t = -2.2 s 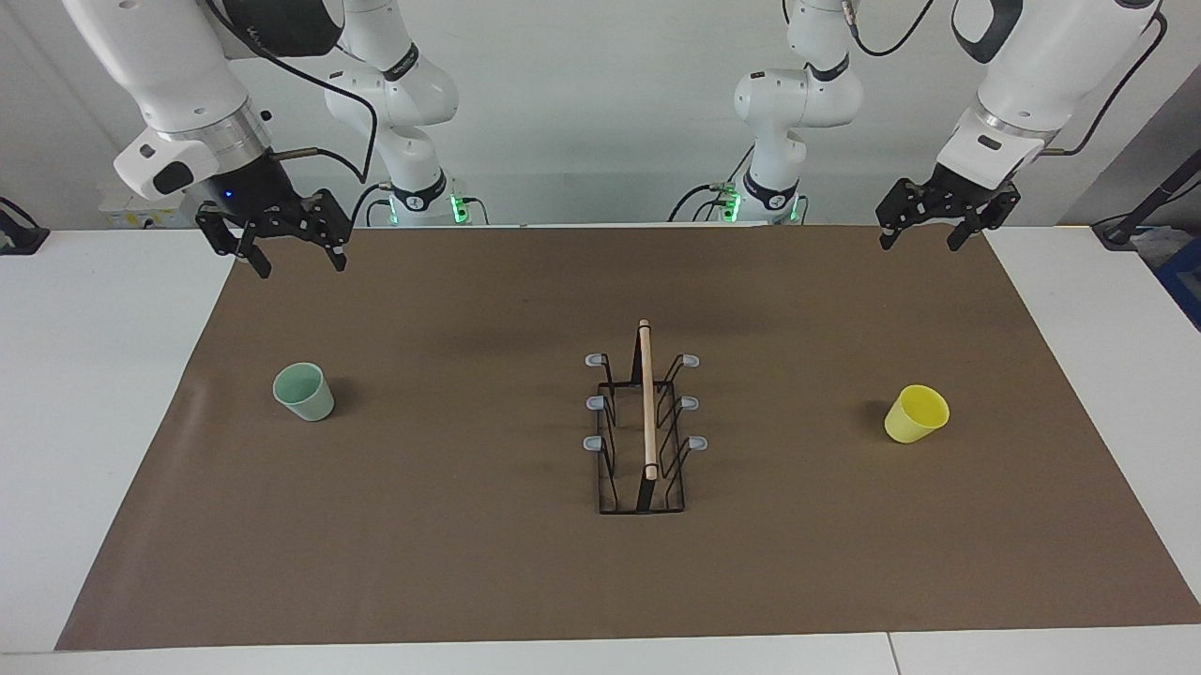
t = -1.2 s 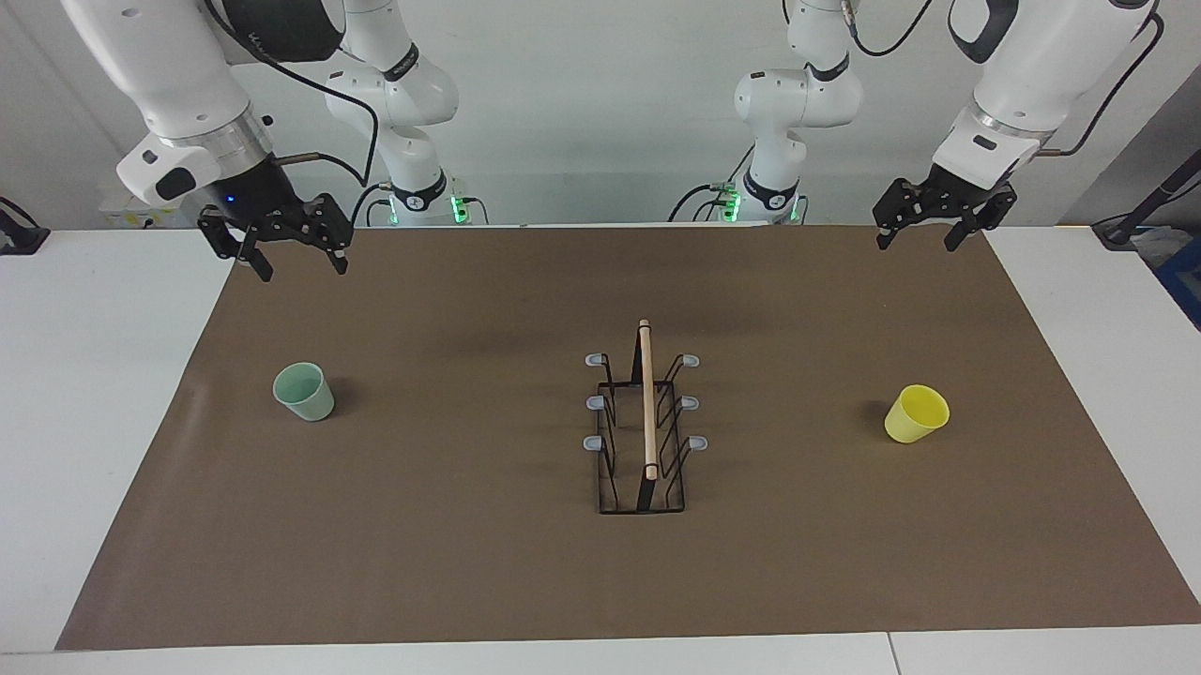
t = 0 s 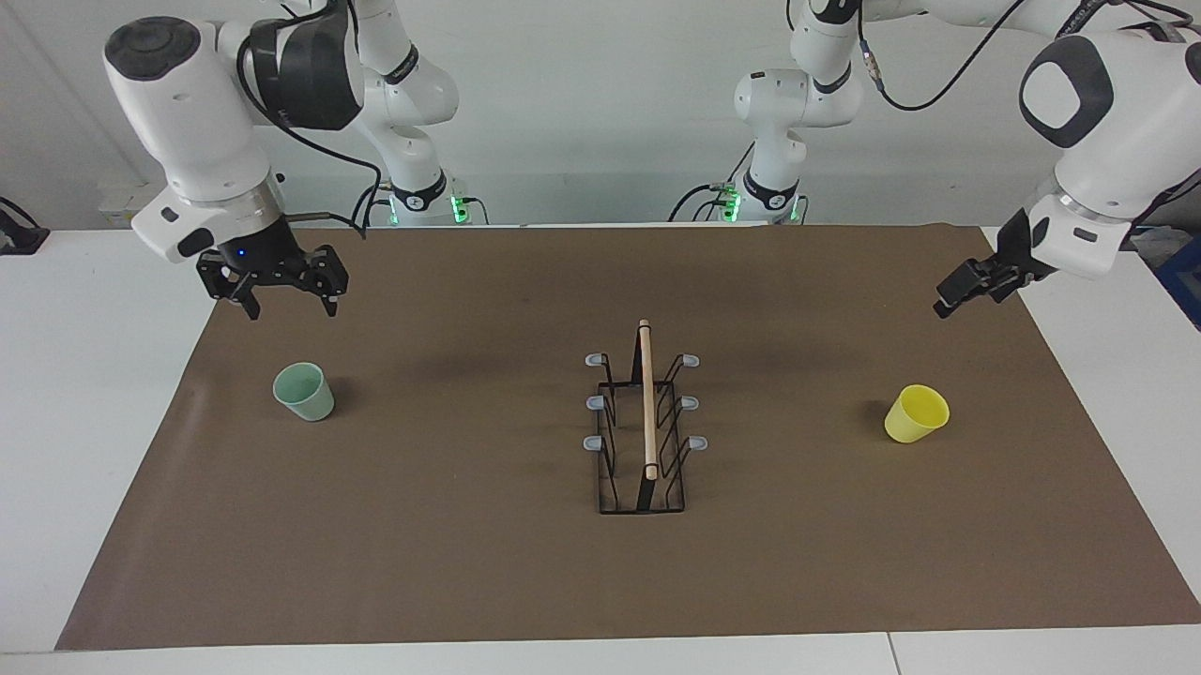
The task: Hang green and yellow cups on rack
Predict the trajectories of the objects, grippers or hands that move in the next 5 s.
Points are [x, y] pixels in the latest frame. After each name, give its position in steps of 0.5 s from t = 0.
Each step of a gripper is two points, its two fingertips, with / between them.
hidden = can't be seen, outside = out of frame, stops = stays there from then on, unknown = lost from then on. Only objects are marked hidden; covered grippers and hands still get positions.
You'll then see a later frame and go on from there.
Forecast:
yellow cup: [916, 412] [916, 412] [916, 412] [916, 412] [914, 412] [911, 412] [910, 411] [907, 411] [905, 407] [917, 407] [946, 407]
robot's left gripper: [943, 309]/[995, 294] [971, 367]/[989, 329] [993, 433]/[984, 383] [1016, 460]/[990, 411] [979, 459]/[946, 413] [946, 441]/[911, 398] [929, 444]/[892, 403] [922, 448]/[884, 407] [907, 434]/[881, 407] [942, 440]/[910, 414] [955, 431]/[926, 405]
robot's right gripper: [259, 313]/[330, 310] [257, 358]/[327, 351] [284, 381]/[348, 364] [298, 391]/[343, 360] [278, 401]/[300, 355] [309, 417]/[315, 370] [320, 425]/[329, 380] [343, 427]/[353, 385] [344, 427]/[349, 385] [329, 433]/[329, 390] [316, 431]/[317, 388]

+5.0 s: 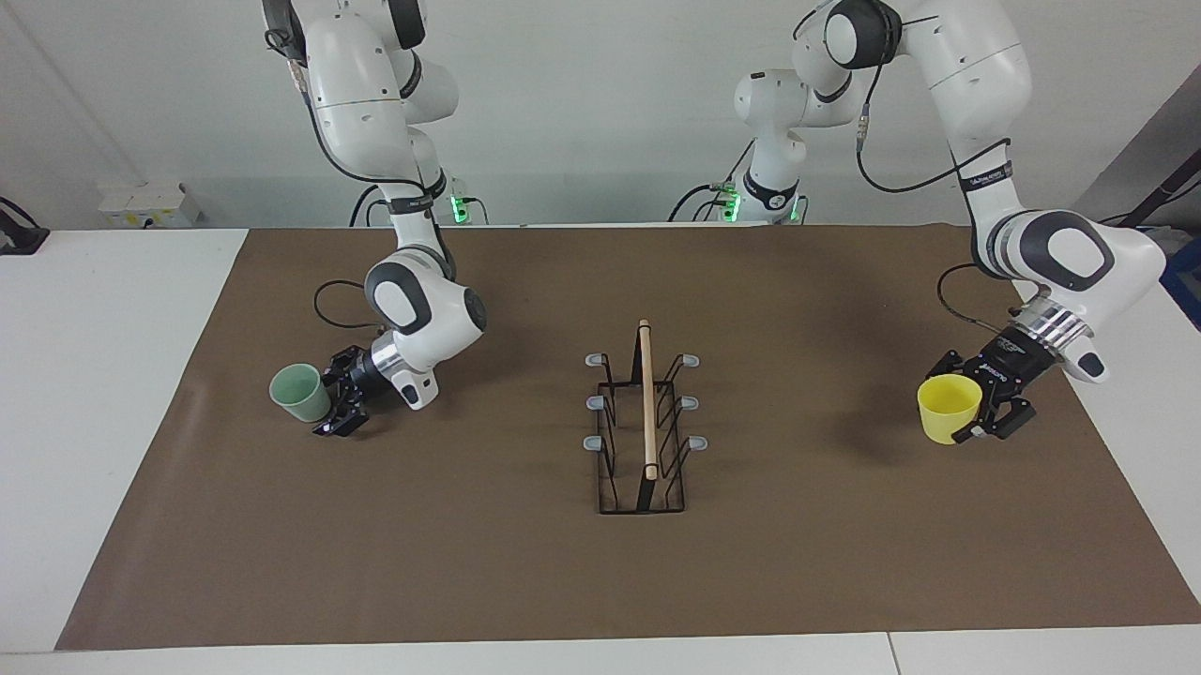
green cup: [300, 392] [300, 392] [289, 392] [287, 394] [287, 394] [288, 396] [300, 386] [327, 362] [366, 342] [408, 325] [463, 322]
yellow cup: [948, 409] [912, 371] [840, 341] [781, 342] [756, 361] [739, 365] [719, 362] [712, 365] [708, 371] [704, 371] [702, 363]
robot's left gripper: [956, 432]/[926, 406] [922, 403]/[906, 379] [835, 368]/[844, 349] [769, 369]/[794, 357] [728, 384]/[762, 380] [706, 378]/[743, 383] [699, 369]/[734, 379] [697, 382]/[731, 391] [695, 385]/[730, 394] [687, 384]/[722, 394] [687, 378]/[722, 384]
robot's right gripper: [316, 431]/[317, 388] [307, 433]/[306, 390] [295, 434]/[294, 391] [292, 428]/[291, 401] [293, 429]/[292, 402] [299, 432]/[298, 405] [300, 416]/[306, 389] [345, 394]/[355, 367] [383, 372]/[398, 344] [431, 351]/[450, 321] [478, 353]/[502, 322]

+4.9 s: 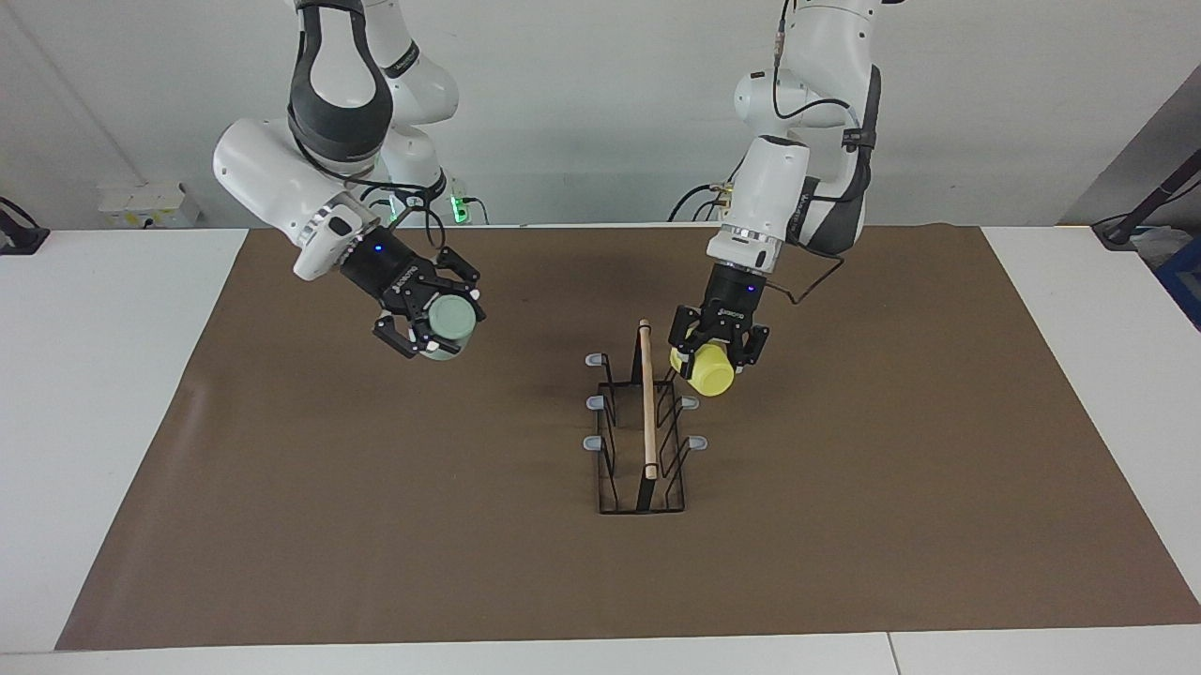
green cup: [447, 326] [531, 306] [554, 319] [585, 334] [596, 345] [602, 357] [602, 362] [608, 366] stops
robot's left gripper: [687, 381]/[722, 387] [679, 367]/[716, 371] [678, 359]/[715, 361] [680, 361]/[716, 361] [671, 365]/[713, 365] [681, 352]/[736, 349] [774, 337]/[835, 334] [853, 300]/[918, 302] [895, 269]/[962, 271] [899, 261]/[965, 263] [897, 258]/[961, 262]
robot's right gripper: [459, 355]/[483, 324] [546, 331]/[573, 300] [560, 345]/[587, 315] [593, 354]/[619, 326] [607, 363]/[631, 335] [613, 376]/[635, 349] [614, 381]/[635, 354] [620, 384]/[641, 357] [620, 390]/[640, 364] [618, 392]/[639, 364] [608, 396]/[640, 354]

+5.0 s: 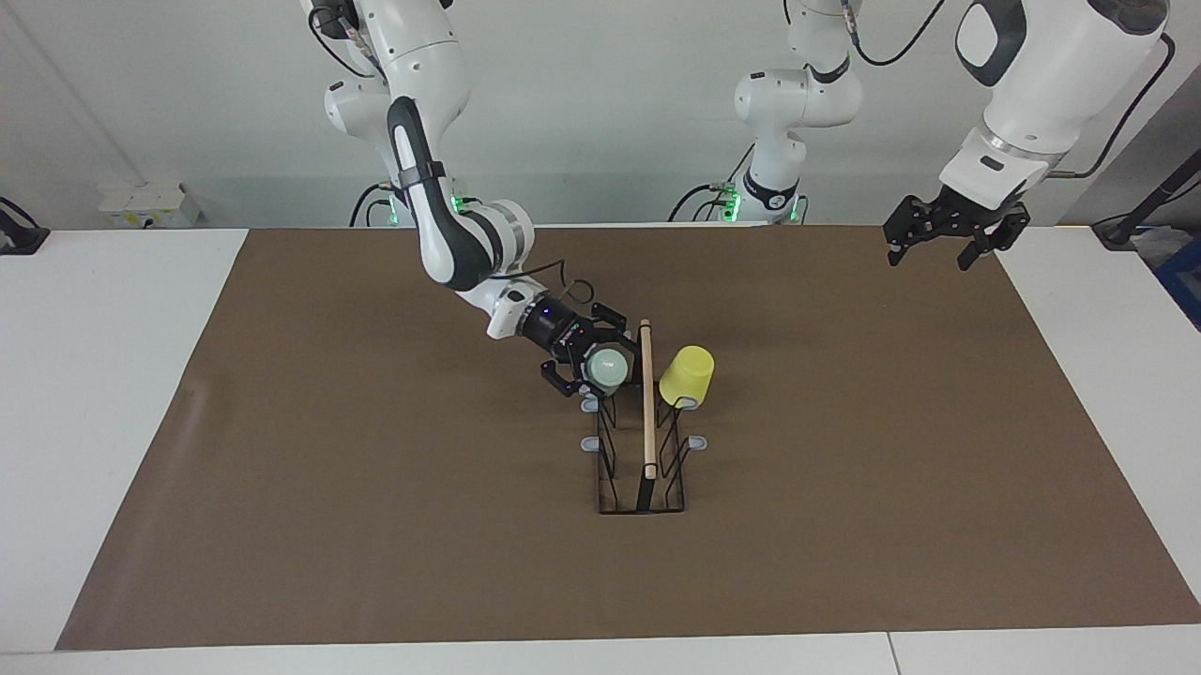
robot's right gripper: [608, 396]/[640, 354] [607, 396]/[640, 354] [601, 400]/[634, 360] [588, 403]/[623, 364] [578, 400]/[613, 363] [563, 398]/[600, 364] [543, 390]/[581, 359] [521, 381]/[561, 355] [517, 379]/[555, 352] [486, 391]/[521, 366] [442, 403]/[476, 380]

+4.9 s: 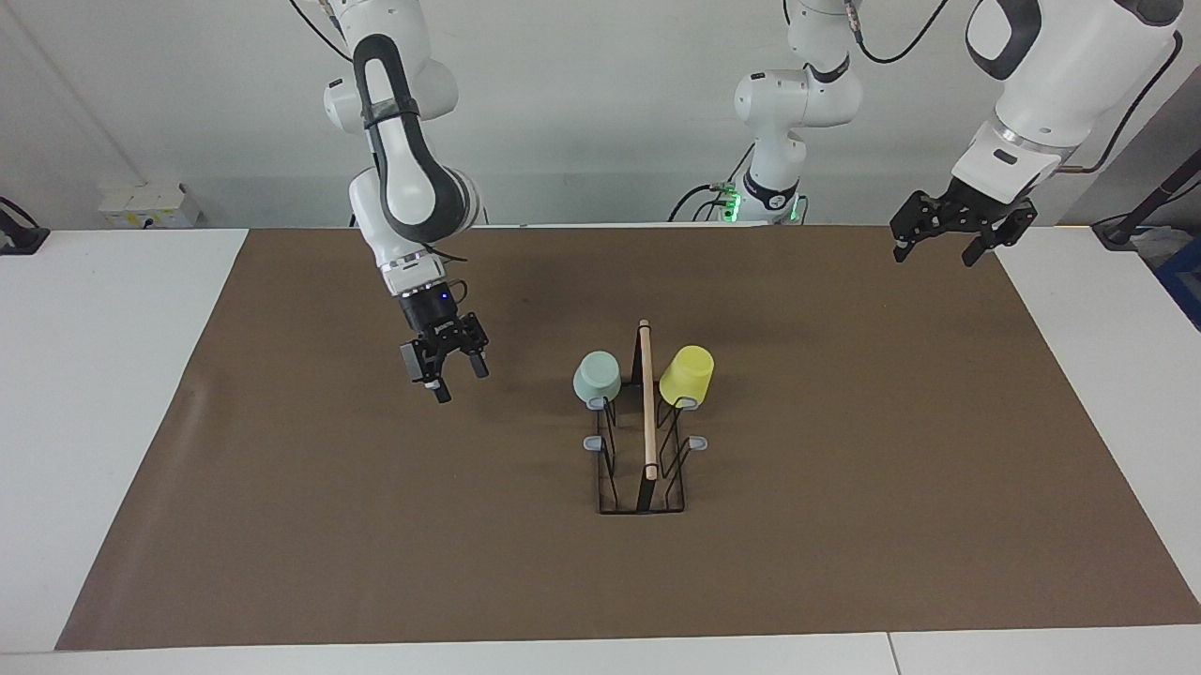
robot's right gripper: [450, 400]/[484, 377] [414, 413]/[441, 392] [362, 420]/[385, 397] [295, 406]/[317, 372] [276, 387]/[306, 342] [277, 363]/[318, 313] [268, 339]/[321, 295] [255, 307]/[321, 280] [246, 253]/[314, 236] [255, 184]/[320, 173] [275, 195]/[342, 187]

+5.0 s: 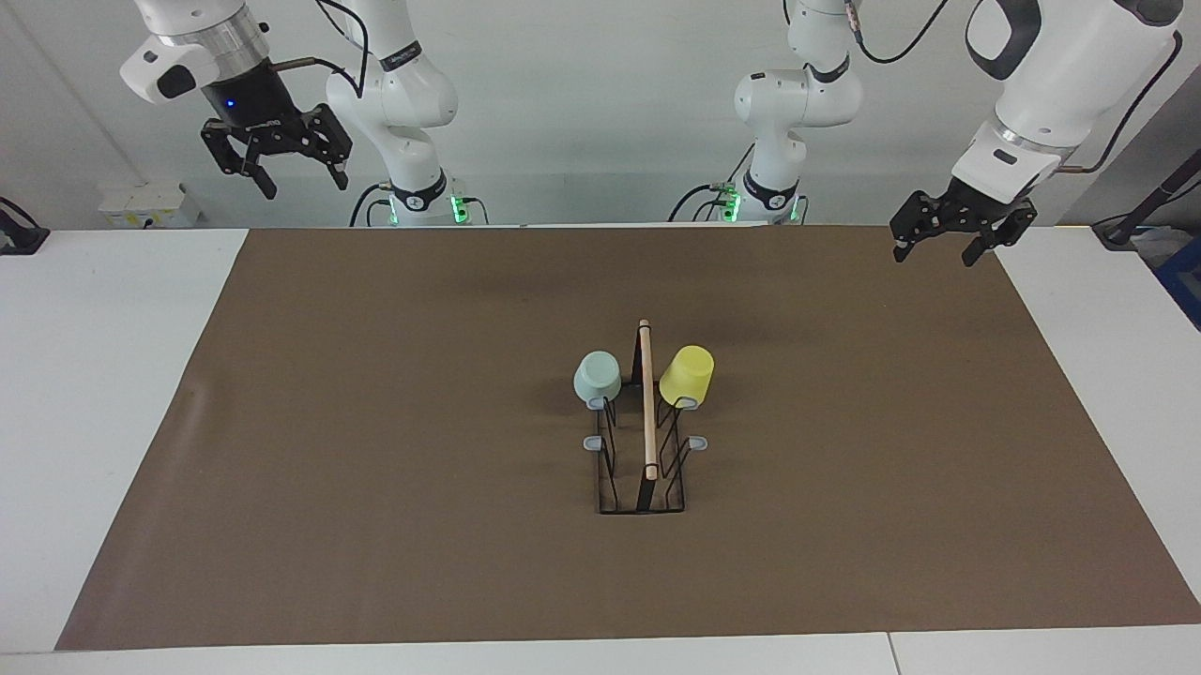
robot's right gripper: [274, 193]/[340, 185] [274, 250]/[340, 241] [277, 268]/[343, 260] [269, 270]/[336, 264] [256, 268]/[325, 264] [260, 268]/[329, 264] [263, 269]/[332, 264] stops

